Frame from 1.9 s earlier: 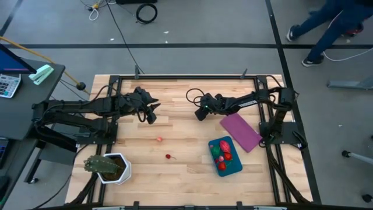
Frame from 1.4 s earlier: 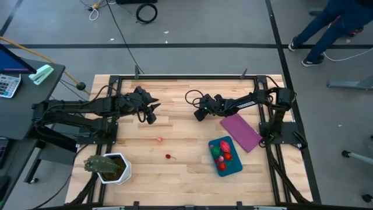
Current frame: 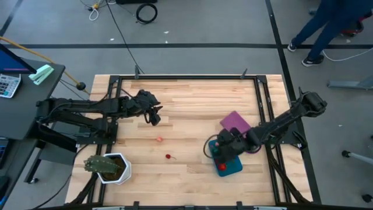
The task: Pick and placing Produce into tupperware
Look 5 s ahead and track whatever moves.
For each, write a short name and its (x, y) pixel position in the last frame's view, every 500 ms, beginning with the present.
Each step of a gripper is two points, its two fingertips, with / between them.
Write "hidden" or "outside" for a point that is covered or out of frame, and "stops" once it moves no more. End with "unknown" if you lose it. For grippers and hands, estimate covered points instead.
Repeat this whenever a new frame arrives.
robot's left gripper: (160, 103)/(163, 106) (165, 100)/(167, 104) stops
robot's right gripper: (216, 146)/(217, 144) (218, 153)/(219, 150) (214, 154)/(216, 148) (194, 151)/(195, 145) (178, 159)/(179, 153) (177, 164)/(178, 157) (176, 161)/(176, 155) (175, 161)/(176, 155) (174, 162)/(175, 155) (175, 162)/(175, 157) (174, 157)/(174, 157)

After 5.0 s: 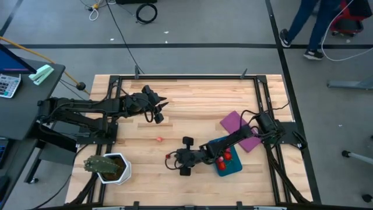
red cherry with stem: (168, 156) (169, 156) (170, 156) (170, 156) (170, 156) hidden hidden hidden (180, 148) (181, 146) hidden
robot's right gripper: (174, 157)/(174, 157) (174, 160)/(175, 158) (174, 162)/(175, 155) (172, 162)/(173, 156) (173, 166)/(173, 159) (169, 167)/(169, 161) (172, 164)/(172, 158) (174, 159)/(174, 159) (174, 155)/(174, 155) (179, 146)/(179, 146) (207, 149)/(207, 149)

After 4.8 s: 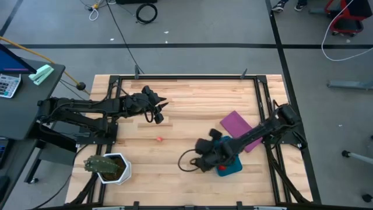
small pink fruit: (159, 139) (159, 139) (159, 139) (160, 139) (160, 139) hidden hidden (174, 121) hidden hidden hidden
robot's left gripper: (166, 99)/(168, 103) (166, 99)/(168, 103) (166, 99)/(168, 103) (160, 112)/(161, 116) (159, 132)/(159, 136) (160, 136)/(159, 140) (168, 132)/(168, 136) (171, 120)/(171, 128) (174, 121)/(174, 129) (176, 121)/(176, 128) (177, 117)/(177, 124)
robot's right gripper: (198, 145)/(198, 145) (212, 155)/(212, 154) (212, 157)/(214, 154) (208, 151)/(211, 147) stops

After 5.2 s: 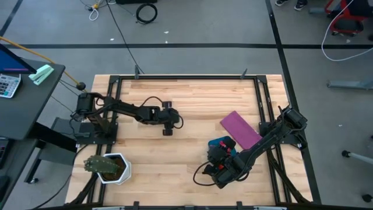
small pink fruit: hidden hidden hidden hidden hidden (202, 138) (207, 140) (217, 149) (221, 153) stops
robot's left gripper: (175, 115)/(176, 122) (177, 116)/(177, 123) (177, 116)/(177, 122) (179, 117)/(180, 122) (186, 119)/(186, 121) (202, 136)/(202, 138) (208, 136)/(208, 138) (219, 149)/(219, 152) (219, 147)/(218, 153) (198, 129)/(198, 135) (149, 108)/(150, 113)
robot's right gripper: (208, 151)/(211, 147) (208, 151)/(211, 147) (208, 151)/(211, 147) (208, 152)/(211, 147) (208, 152)/(211, 147) (217, 153)/(219, 150) (235, 165)/(237, 161) (240, 153)/(240, 149) (239, 153)/(240, 149) (239, 149)/(240, 145) (232, 139)/(232, 135)

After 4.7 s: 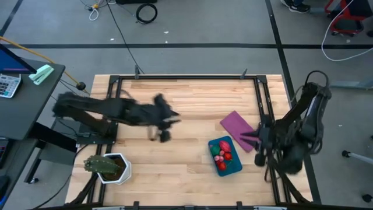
robot's left gripper: (181, 117)/(182, 122) (138, 113)/(139, 118) (124, 100)/(125, 105) (121, 97)/(122, 101) (136, 127)/(135, 132) (138, 114)/(138, 119) (138, 100)/(139, 104) (150, 118)/(150, 122) (151, 121)/(151, 125) (148, 118)/(148, 122) (140, 116)/(140, 120)
robot's right gripper: (240, 139)/(240, 135) (222, 149)/(220, 145) (209, 130)/(208, 126) (232, 129)/(230, 126) (234, 127)/(233, 124) (240, 123)/(239, 119) (241, 117)/(240, 114) (243, 120)/(242, 116) (238, 125)/(237, 121) (236, 129)/(234, 126) (236, 130)/(235, 127)

